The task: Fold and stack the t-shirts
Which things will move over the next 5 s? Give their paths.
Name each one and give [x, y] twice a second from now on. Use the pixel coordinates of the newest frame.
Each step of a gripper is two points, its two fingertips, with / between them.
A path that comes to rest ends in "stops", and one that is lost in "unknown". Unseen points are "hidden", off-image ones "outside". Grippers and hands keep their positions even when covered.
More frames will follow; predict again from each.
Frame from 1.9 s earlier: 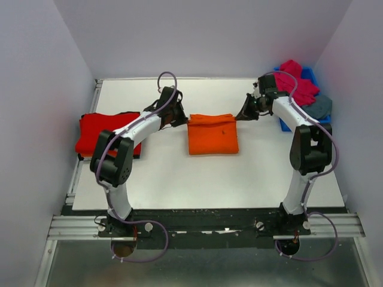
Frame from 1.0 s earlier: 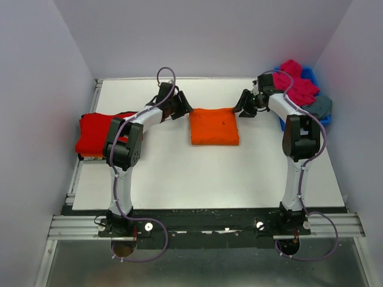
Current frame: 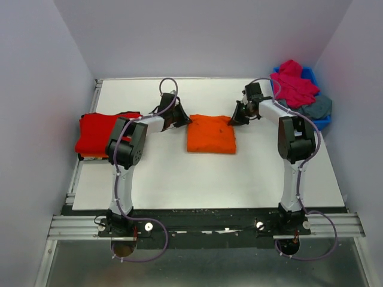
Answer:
folded orange t-shirt: [211, 134] [211, 175] [211, 173] [212, 172] [212, 171] [204, 160] [182, 140] [143, 134] [131, 136] [166, 157] [190, 161]
robot's left gripper: [191, 121]/[191, 121] [184, 159]/[190, 157] [184, 156]/[190, 155] [193, 153]/[193, 153] [189, 150]/[189, 150] [182, 144]/[182, 144] [153, 126]/[153, 126] [94, 111]/[94, 111] [89, 115]/[89, 115] [147, 138]/[147, 138] [174, 130]/[174, 130]
robot's right gripper: [228, 125]/[228, 125] [232, 163]/[239, 165] [229, 158]/[235, 160] [230, 157]/[230, 157] [231, 154]/[231, 154] [229, 148]/[229, 148] [204, 129]/[204, 129] [154, 116]/[154, 116] [148, 119]/[148, 119] [192, 158]/[192, 158] [215, 155]/[215, 155]

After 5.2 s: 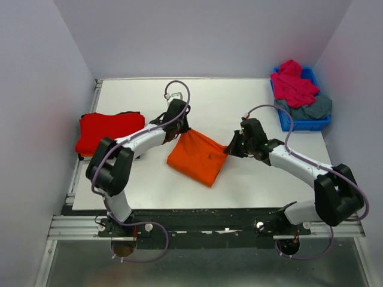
folded orange t-shirt: [198, 157] [200, 158] [200, 158] [203, 158] [208, 159] [209, 161] [210, 162] [211, 166] [208, 176] stops
robot's left gripper: [185, 125]/[185, 125] [170, 122]/[186, 119] [163, 155]/[175, 152] [161, 154]/[171, 151] [171, 169]/[180, 167] [178, 175]/[185, 173] [183, 168]/[183, 168] [183, 176]/[183, 176] [175, 175]/[187, 175] [179, 160]/[192, 157] [191, 156]/[197, 154]
robot's right gripper: [226, 152]/[226, 152] [224, 157]/[233, 160] [211, 184]/[219, 184] [209, 188]/[209, 188] [226, 183]/[226, 183] [229, 186]/[229, 186] [231, 183]/[231, 183] [234, 187]/[234, 187] [232, 173]/[240, 174] [232, 169]/[241, 173] [225, 161]/[230, 164]

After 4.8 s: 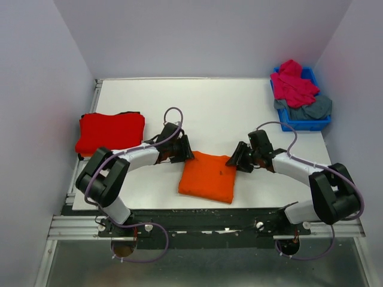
folded orange t-shirt: [208, 176] [207, 172] [205, 161] [197, 138] [146, 127] [120, 136] [111, 136] [105, 134] [107, 133] [108, 134] [109, 136]
robot's left gripper: [184, 159]/[194, 157] [198, 154]/[198, 154] [189, 143]/[189, 143] [173, 125]/[173, 125] [114, 113]/[114, 113] [76, 124]/[76, 124] [70, 120]/[70, 120] [74, 115]/[74, 115] [74, 116]/[91, 108] [73, 100]/[73, 100] [94, 129]/[94, 129]
robot's right gripper: [227, 164]/[235, 168] [226, 161]/[226, 161] [228, 148]/[228, 148] [218, 127]/[218, 127] [168, 117]/[168, 117] [130, 124]/[130, 124] [123, 125]/[123, 125] [122, 121]/[122, 121] [129, 117]/[140, 117] [125, 120]/[125, 120] [125, 150]/[125, 150]

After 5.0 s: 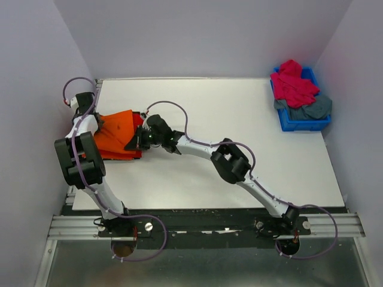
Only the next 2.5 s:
robot's left gripper: [94, 129]/[94, 129] [82, 115]/[82, 115] [94, 148]/[94, 148] [92, 137]/[92, 137] [149, 124]/[156, 120] [178, 146]/[194, 147]
robot's right gripper: [125, 150]/[125, 150] [121, 135]/[121, 135] [122, 126]/[122, 126] [129, 128]/[129, 128] [183, 117]/[191, 118] [232, 139]/[248, 137]

